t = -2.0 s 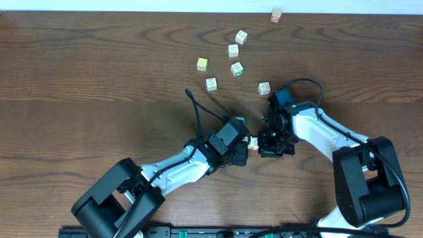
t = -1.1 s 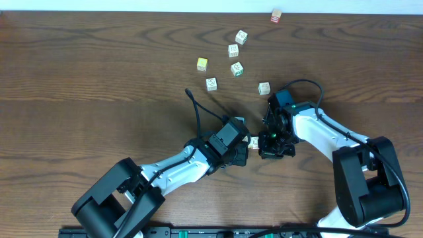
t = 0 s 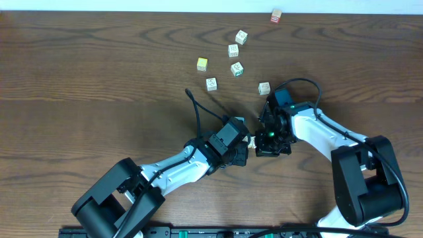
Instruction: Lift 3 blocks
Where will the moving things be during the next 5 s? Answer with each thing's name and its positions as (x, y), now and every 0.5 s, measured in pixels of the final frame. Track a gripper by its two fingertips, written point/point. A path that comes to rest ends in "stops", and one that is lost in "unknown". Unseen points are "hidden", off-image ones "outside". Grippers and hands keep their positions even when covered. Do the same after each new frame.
robot's left gripper: (242, 150)/(243, 150) (242, 150)/(243, 150) (242, 158)/(243, 158) (227, 162)/(228, 162) (215, 140)/(217, 140) (221, 143)/(222, 143) (227, 144)/(229, 145) (228, 144)/(229, 144) (227, 144)/(228, 144) stops
robot's right gripper: (257, 154)/(257, 154) (256, 154)/(256, 154) (272, 157)/(272, 157) (276, 141)/(276, 141) (265, 137)/(265, 137) (260, 143)/(260, 143) (259, 143)/(259, 143) (257, 144)/(257, 144) (255, 144)/(255, 144) (253, 143)/(253, 143) (252, 142)/(252, 142)

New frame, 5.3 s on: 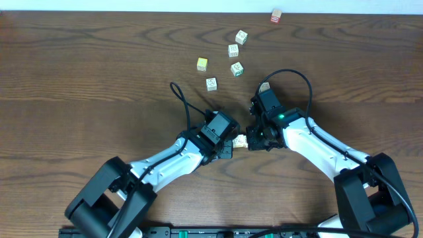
white picture block: (232, 141) (232, 139) (233, 137) (233, 135) (233, 133) (233, 131) (234, 129) (235, 127) (235, 126) (235, 125) (236, 122)
white block with yellow side: (242, 141) (242, 139) (243, 136) (244, 134) (244, 132) (244, 131) (245, 129) (245, 127) (246, 125) (246, 125) (247, 121)
white block with red side: (251, 141) (252, 139) (253, 137) (254, 135) (254, 134) (255, 132) (255, 130) (256, 128) (256, 127) (257, 126) (258, 122)
robot's left gripper: (224, 145)/(225, 145) (224, 142)/(225, 142) (226, 139)/(227, 139) (227, 136)/(228, 137) (227, 133)/(228, 133) (227, 132)/(227, 132) (226, 131)/(227, 131) (226, 130)/(228, 130) (229, 126)/(230, 126) (229, 126)/(230, 126) (230, 121)/(231, 121)
robot's right gripper: (253, 142)/(253, 142) (253, 139)/(253, 139) (255, 138)/(255, 138) (256, 137)/(256, 137) (257, 135)/(257, 135) (257, 133)/(257, 133) (256, 130)/(256, 130) (257, 130)/(257, 130) (259, 129)/(259, 129) (259, 128)/(259, 128) (262, 123)/(262, 123)

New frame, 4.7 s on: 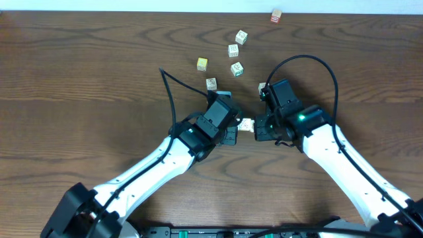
robot's right gripper: (260, 128)/(260, 128) (262, 123)/(262, 123) stops

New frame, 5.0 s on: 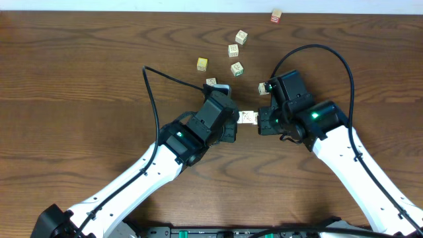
white block with yellow side: (248, 117) (248, 118) (248, 119) (248, 120) (250, 119) (250, 121) (249, 124) (249, 125) (249, 129) stops
white block with red side: (260, 118) (260, 120) (259, 121) (259, 122) (261, 120) (260, 121) (258, 124) (259, 125) (258, 129) stops
robot's left gripper: (230, 118)/(231, 118) (230, 120)/(231, 120) (230, 121)/(231, 122) (231, 123)/(232, 123) (233, 121)/(234, 121) (232, 123)/(233, 123) (231, 126)/(232, 126) (232, 127)/(233, 127) (233, 130)/(234, 130) (236, 133)/(237, 133) (233, 136)/(234, 136)
robot's right gripper: (263, 120)/(263, 120) (262, 122)/(262, 122) (262, 123)/(262, 123) (264, 122)/(264, 122) (265, 121)/(265, 121) (263, 123)/(263, 123) (260, 126)/(260, 126) (261, 126)/(261, 126) (261, 129)/(261, 129) (264, 128)/(264, 128) (266, 131)/(268, 131)

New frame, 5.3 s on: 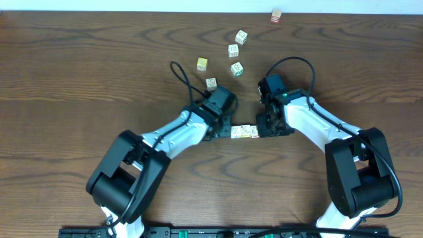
robot's left gripper: (215, 127)/(222, 127) (191, 112)/(197, 112) (144, 91)/(156, 91) (70, 92)/(104, 88) (57, 96)/(100, 92) (43, 98)/(88, 92) outside/(8, 113) outside outside outside (52, 152)/(57, 137)
robot's right gripper: (263, 131)/(275, 130) (285, 118)/(285, 118) (307, 91)/(307, 91) (316, 102)/(326, 100) (314, 121)/(359, 114) (317, 132)/(363, 125) (303, 140)/(344, 133) (300, 147)/(340, 141) stops

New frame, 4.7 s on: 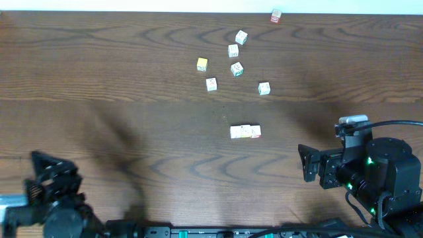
robot's left gripper: (29, 178)/(37, 152) (66, 148)/(72, 133) (81, 153)/(89, 136) (88, 147)/(106, 132) stops
robot's right gripper: (300, 147)/(340, 141) (300, 147)/(340, 141) (300, 147)/(340, 141) (300, 147)/(340, 141) (300, 147)/(340, 141) (322, 143)/(366, 141) (326, 127)/(375, 121) (311, 133)/(351, 129) (309, 136)/(346, 134) stops

